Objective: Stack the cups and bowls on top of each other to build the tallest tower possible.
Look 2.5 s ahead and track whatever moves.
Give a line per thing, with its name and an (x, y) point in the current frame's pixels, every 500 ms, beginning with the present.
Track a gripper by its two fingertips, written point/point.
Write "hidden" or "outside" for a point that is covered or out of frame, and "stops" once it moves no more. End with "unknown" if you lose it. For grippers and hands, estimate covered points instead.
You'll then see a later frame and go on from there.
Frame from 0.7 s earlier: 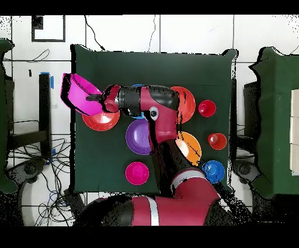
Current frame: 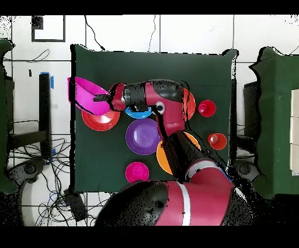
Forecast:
large pink bowl: (90, 96) (100, 88) (103, 84) (100, 86) (99, 86) (111, 82)
gripper: (95, 100)/(95, 100) (105, 91)/(105, 91) (107, 85)/(107, 85) (105, 87)/(105, 87) (102, 90)/(102, 90) (114, 84)/(114, 84)

